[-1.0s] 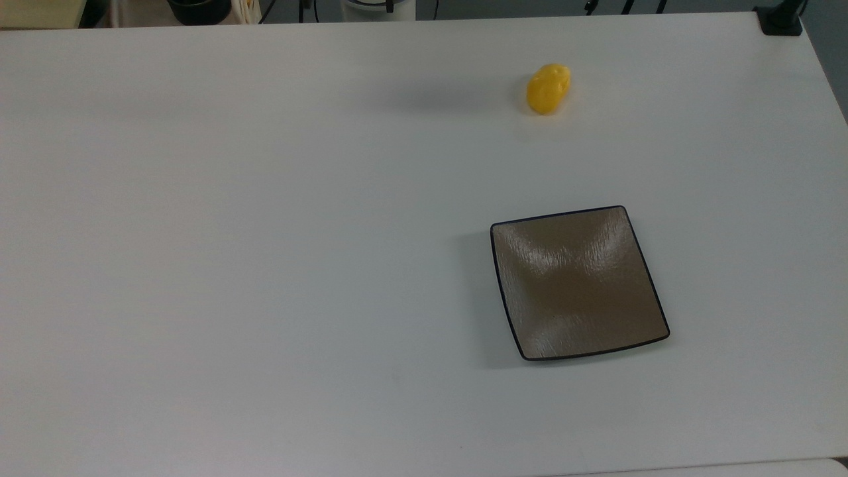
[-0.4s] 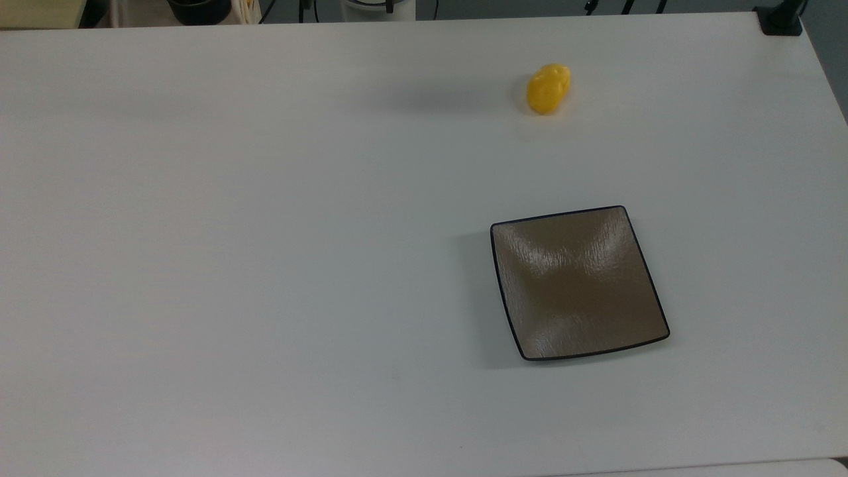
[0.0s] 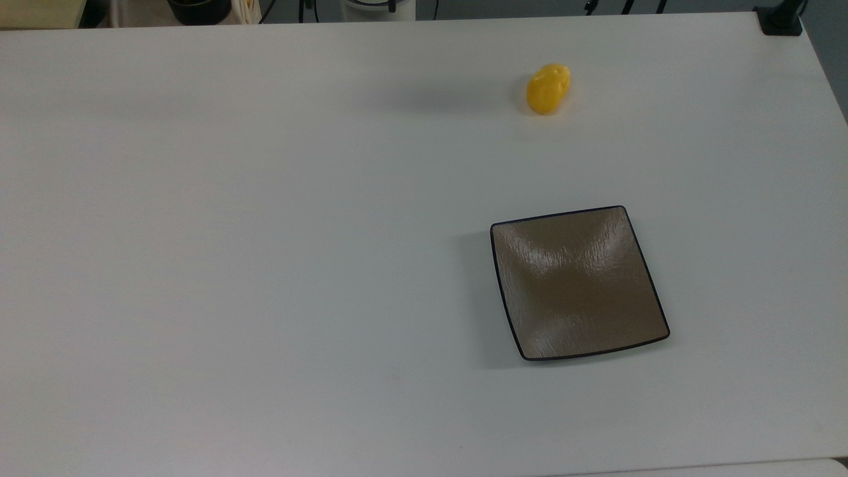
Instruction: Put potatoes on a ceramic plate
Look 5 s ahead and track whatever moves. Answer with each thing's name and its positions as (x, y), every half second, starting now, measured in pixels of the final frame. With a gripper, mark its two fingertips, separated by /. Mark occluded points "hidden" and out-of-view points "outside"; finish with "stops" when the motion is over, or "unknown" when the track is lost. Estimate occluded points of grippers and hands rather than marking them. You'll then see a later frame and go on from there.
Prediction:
yellow potato: (549, 89) (549, 89) (549, 89) (549, 89) (549, 89) (549, 89) (549, 89) (547, 89) (545, 89) (537, 90) (512, 86)
gripper: (316, 4)/(391, 8) outside outside (516, 6)/outside (526, 42)/(581, 38) (528, 63)/(581, 59) (524, 76)/(575, 77) (521, 84)/(571, 85) (523, 91)/(564, 91) (526, 98)/(560, 98) (502, 95)/(539, 96)

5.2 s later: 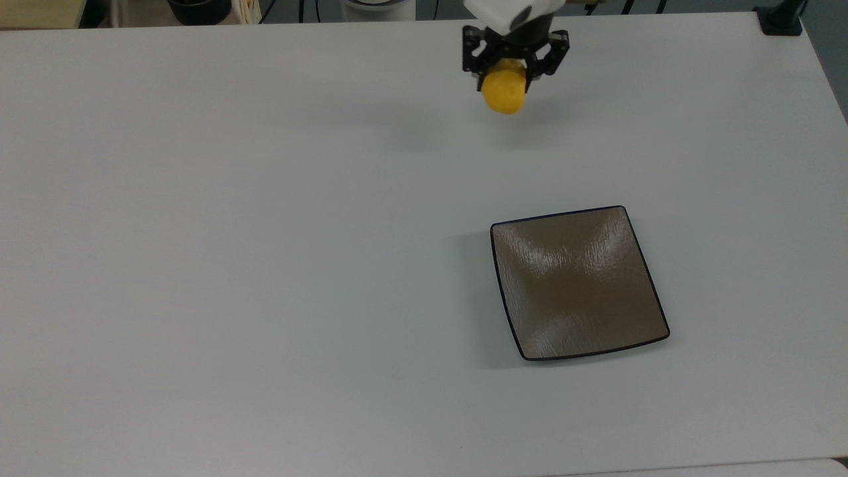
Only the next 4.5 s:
yellow potato: (505, 85) (464, 86) (521, 187) (551, 246) (568, 279) (570, 290) stops
gripper: (482, 88)/(522, 90) (438, 90)/(484, 88) (496, 191)/(543, 187) (541, 269)/(585, 263) (545, 290)/(589, 283) (539, 288)/(602, 278) (495, 226)/(567, 220) (379, 81)/(453, 89) (320, 8)/(390, 21) (332, 20)/(406, 23)

